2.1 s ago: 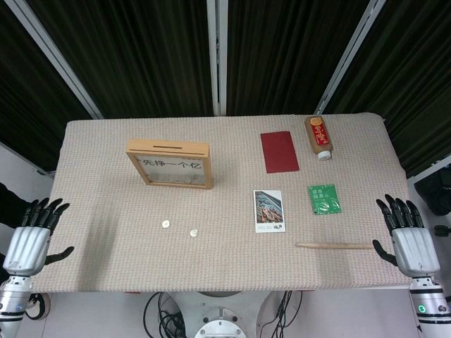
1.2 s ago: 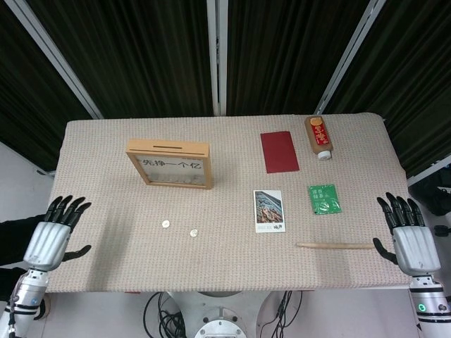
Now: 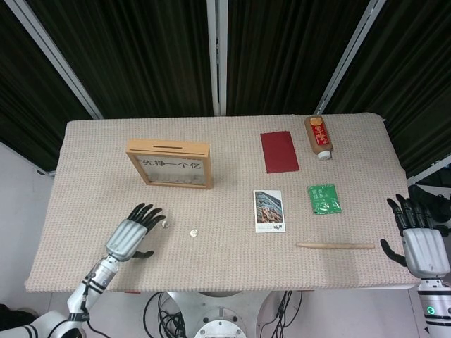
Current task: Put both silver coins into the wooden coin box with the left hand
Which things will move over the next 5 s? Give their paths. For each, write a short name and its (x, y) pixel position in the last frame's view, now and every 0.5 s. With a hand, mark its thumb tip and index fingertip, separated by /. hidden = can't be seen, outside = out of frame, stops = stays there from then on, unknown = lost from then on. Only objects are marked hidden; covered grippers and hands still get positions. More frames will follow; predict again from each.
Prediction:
left robot hand: (153, 252)/(165, 217) (157, 242)/(166, 217) (162, 237)/(167, 219) (164, 234)/(168, 220) (163, 232)/(167, 221) (163, 231)/(167, 222) (164, 228)/(168, 223) (166, 227)/(169, 222) (168, 227)/(169, 219) (167, 225)/(168, 221) (160, 223)/(160, 219)

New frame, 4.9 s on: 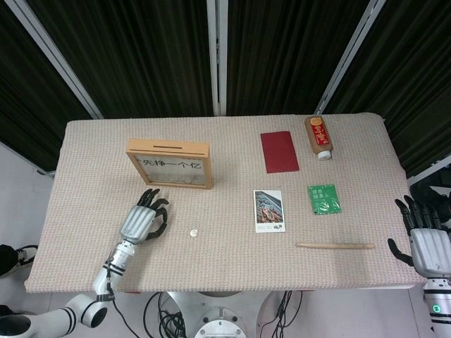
silver coin: (166, 223) (138, 208) (97, 161) (154, 142) (165, 145) (166, 146) hidden hidden hidden hidden hidden
left robot hand: (165, 224)/(166, 220) (136, 210)/(136, 207) (96, 163)/(94, 159) (152, 144)/(152, 140) (163, 147)/(163, 143) (166, 148)/(166, 141) (169, 149)/(171, 127) (160, 180)/(165, 164) (142, 228)/(148, 211) (173, 241)/(183, 225) (185, 242)/(194, 230)
right robot hand: (390, 239)/(396, 200) (388, 236)/(395, 197) (388, 234)/(395, 194) (386, 234)/(393, 194) (388, 234)/(395, 195) (389, 234)/(395, 195) (390, 234)/(396, 195) (393, 233)/(401, 193) (388, 234)/(395, 194) (391, 234)/(399, 194) (394, 234)/(403, 194)

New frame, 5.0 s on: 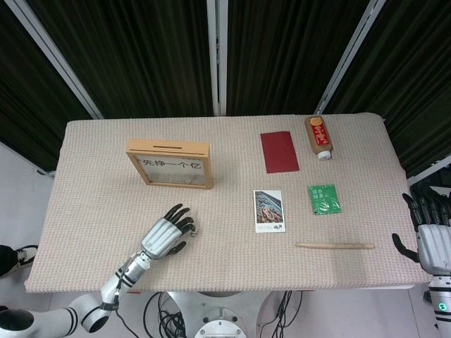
left robot hand: (185, 242)/(194, 230) (187, 242)/(195, 230) (188, 240)/(192, 232) (189, 239)/(193, 232) (190, 239)/(194, 232) (190, 238)/(194, 232) (192, 237)/(195, 232) stops

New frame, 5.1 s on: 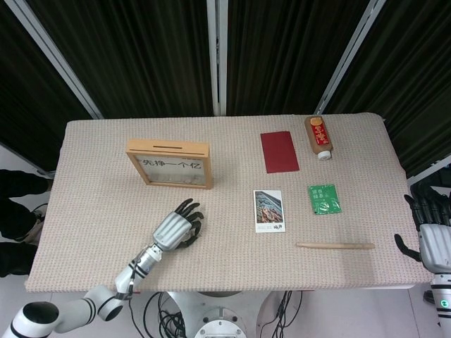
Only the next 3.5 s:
silver coin: (197, 236) (196, 235) (165, 203) (139, 162) (161, 145) (165, 146) (165, 148) hidden
left robot hand: (195, 237)/(197, 234) (195, 237)/(196, 233) (164, 206)/(164, 202) (137, 164)/(137, 160) (160, 147)/(160, 143) (164, 148)/(164, 144) (165, 148)/(165, 142) (163, 144)/(166, 127)

